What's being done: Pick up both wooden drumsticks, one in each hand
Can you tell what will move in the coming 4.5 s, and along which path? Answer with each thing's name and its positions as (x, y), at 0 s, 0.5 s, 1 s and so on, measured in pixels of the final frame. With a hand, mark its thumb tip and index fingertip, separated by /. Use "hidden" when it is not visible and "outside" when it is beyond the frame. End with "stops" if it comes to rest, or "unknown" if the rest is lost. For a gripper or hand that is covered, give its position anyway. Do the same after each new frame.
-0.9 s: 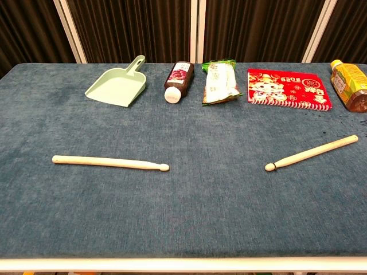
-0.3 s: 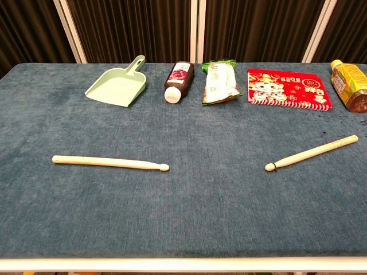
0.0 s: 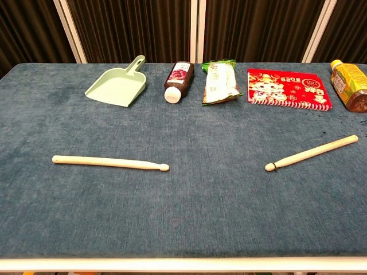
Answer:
wooden drumstick with black ring: (313, 152) (313, 152) (313, 152) (311, 151) (321, 113) (343, 57) (346, 69) (353, 73) (351, 77) (353, 84)
plain wooden drumstick: (110, 163) (110, 163) (110, 163) (110, 163) (110, 163) (110, 163) (110, 163) (110, 163) (112, 159) (115, 146)
left robot hand: outside outside outside outside outside (19, 146)/(32, 127) (54, 164)/(65, 147) (72, 166)/(80, 154) (77, 166)/(80, 156) (79, 163)/(81, 152)
right robot hand: outside (339, 148)/(325, 132) (336, 152)/(326, 138) (335, 148)/(329, 141) (344, 117)/(340, 110) outside outside outside outside outside

